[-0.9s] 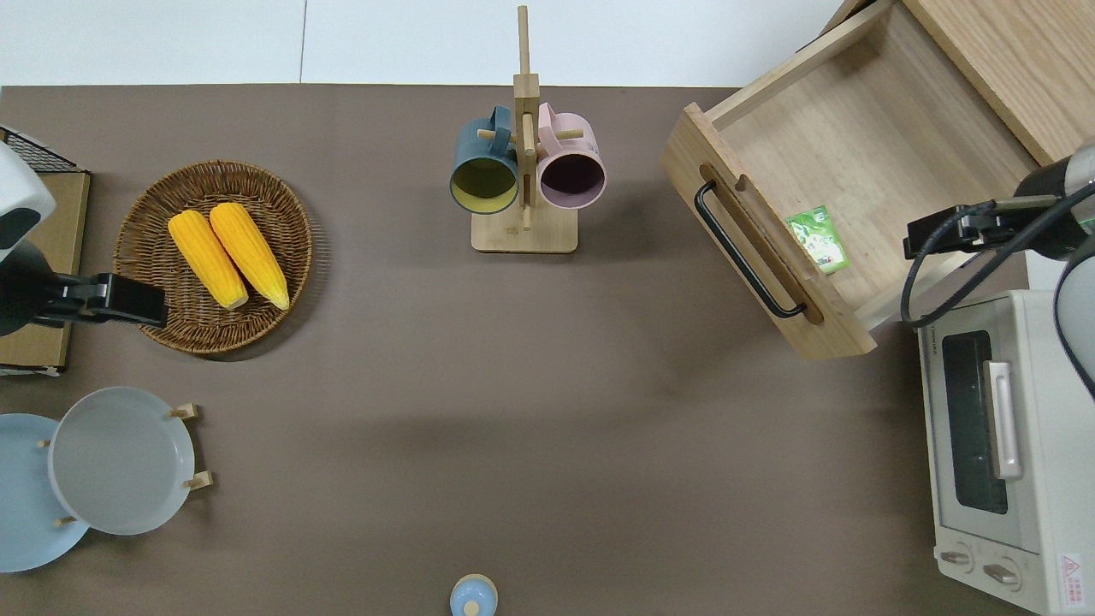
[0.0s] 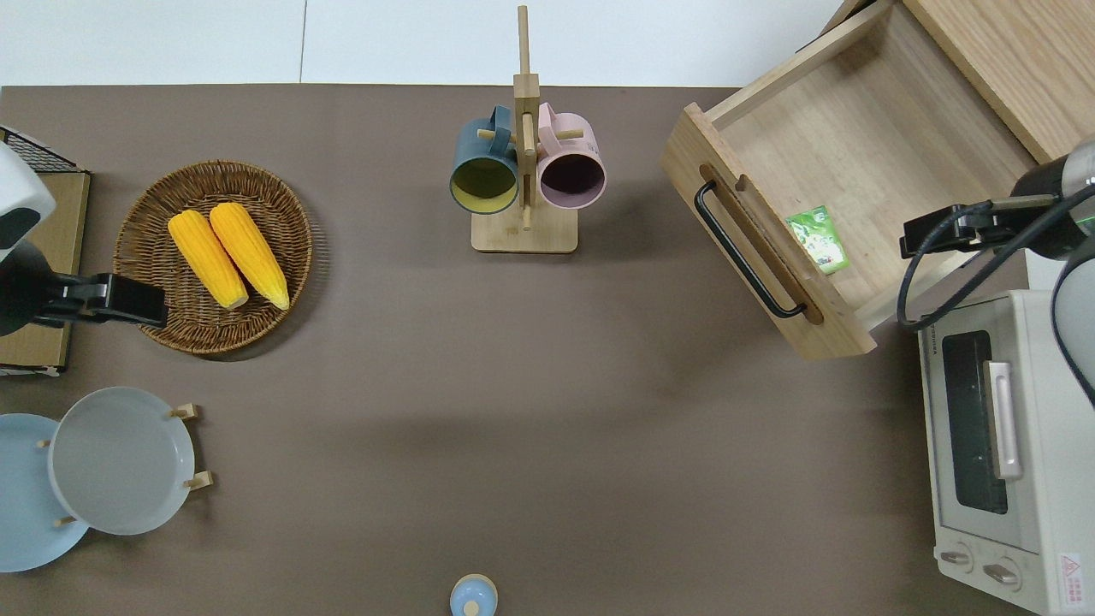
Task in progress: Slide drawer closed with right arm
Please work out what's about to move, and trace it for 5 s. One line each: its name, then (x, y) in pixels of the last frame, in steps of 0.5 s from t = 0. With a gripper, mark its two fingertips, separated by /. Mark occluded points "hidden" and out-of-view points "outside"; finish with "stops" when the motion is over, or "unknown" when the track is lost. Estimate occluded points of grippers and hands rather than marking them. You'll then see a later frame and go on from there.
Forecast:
right gripper: (903, 229)/(903, 252) (904, 230)/(904, 252) (919, 236)/(919, 258) (946, 245)/(946, 267) (968, 269)/(968, 291) (891, 289)/(891, 312) (777, 296)/(776, 318) (698, 294)/(695, 314) (660, 295)/(660, 315) (675, 283)/(683, 300) (699, 259)/(708, 276)

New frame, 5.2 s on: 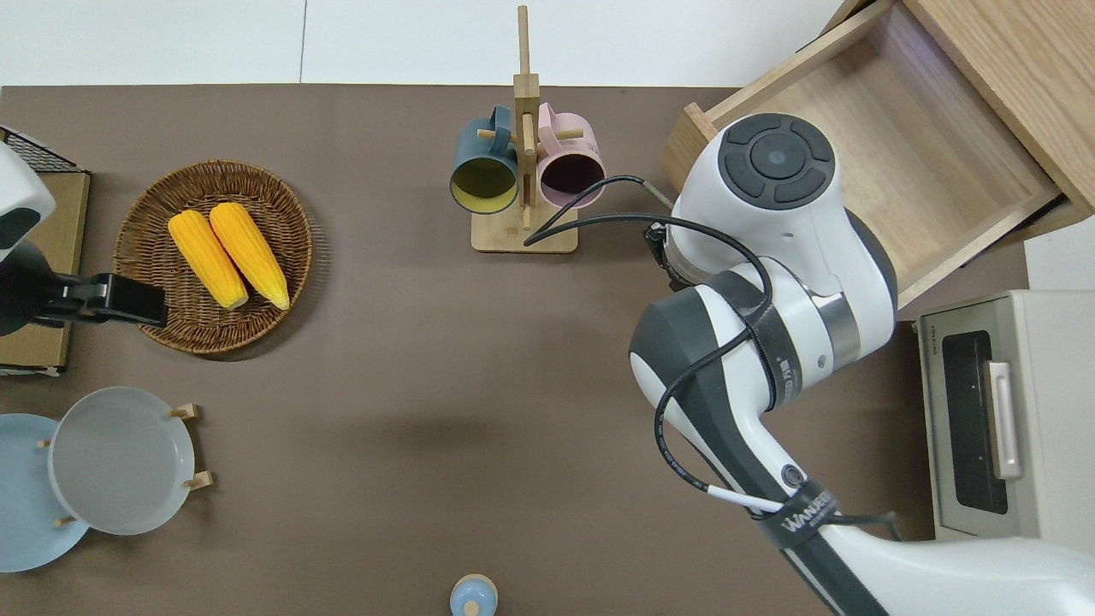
wooden drawer with black handle: (861, 181) (901, 154) (942, 127) (982, 100) (1009, 81) (1022, 72) (1025, 70) stops
right gripper: (708, 250)/(719, 267) (760, 217)/(770, 234) (811, 183)/(821, 200) (861, 151)/(871, 168) (897, 137)/(907, 154) (916, 132)/(926, 149) (919, 132)/(929, 149) (924, 132)/(934, 149) (874, 140)/(885, 157) (792, 179)/(801, 199) (842, 240)/(845, 261)

